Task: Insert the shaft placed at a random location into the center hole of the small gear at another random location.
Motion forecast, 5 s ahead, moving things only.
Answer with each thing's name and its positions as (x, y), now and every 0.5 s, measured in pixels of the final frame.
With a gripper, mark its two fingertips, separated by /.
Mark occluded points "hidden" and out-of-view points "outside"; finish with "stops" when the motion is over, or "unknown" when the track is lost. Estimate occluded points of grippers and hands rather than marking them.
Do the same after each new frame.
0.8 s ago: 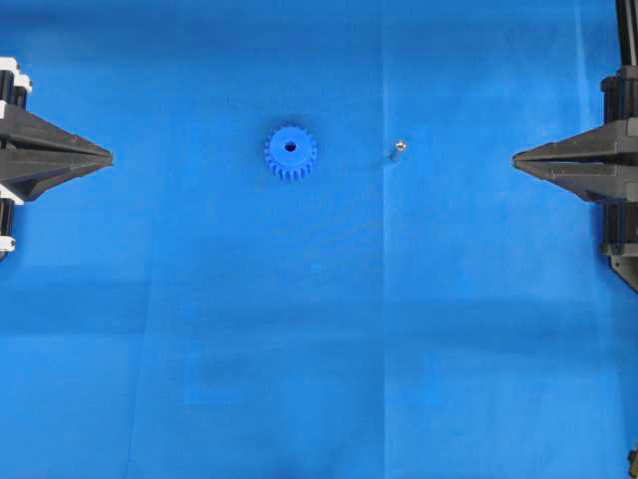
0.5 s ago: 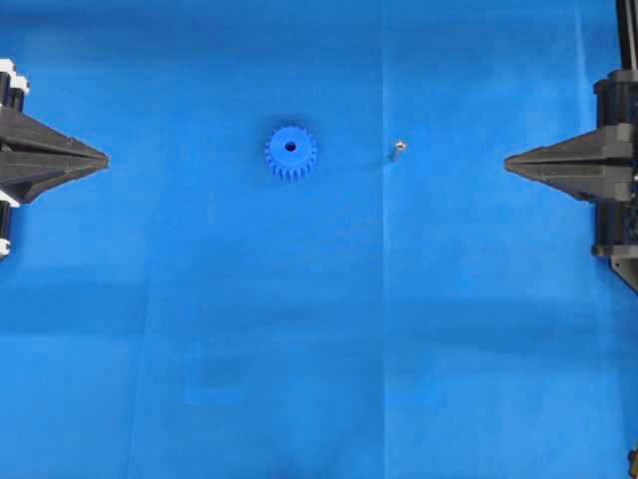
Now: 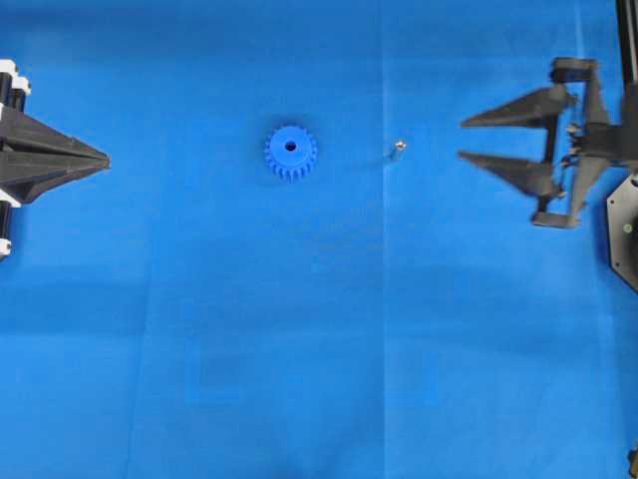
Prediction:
small metal shaft: (398, 150) (398, 150) (398, 150) (398, 145) (399, 139) (384, 135) (346, 135) (313, 134) (288, 133) (288, 137) (289, 141)
robot's right gripper: (458, 159)/(463, 118) (402, 170)/(415, 119) (392, 159)/(410, 115) (399, 142)/(401, 135) (397, 147)/(399, 140) (399, 134)/(401, 127) (339, 134)/(341, 127) (282, 126)/(285, 118) (280, 130)/(282, 123) (280, 134)/(282, 127) (280, 137)/(283, 130)

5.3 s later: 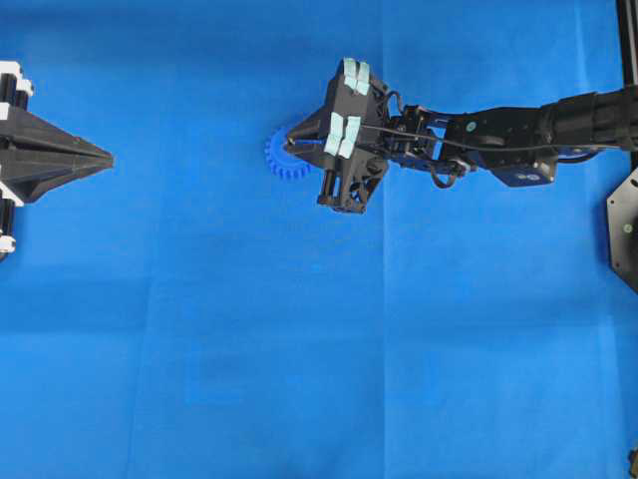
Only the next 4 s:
robot's right gripper: (282, 143)/(284, 136) (281, 145)/(283, 139) (281, 145)/(283, 139) (273, 171)/(290, 118) (271, 172)/(288, 118) (272, 151)/(289, 90) (281, 151)/(298, 89) (342, 162)/(358, 101) (395, 165)/(409, 102)

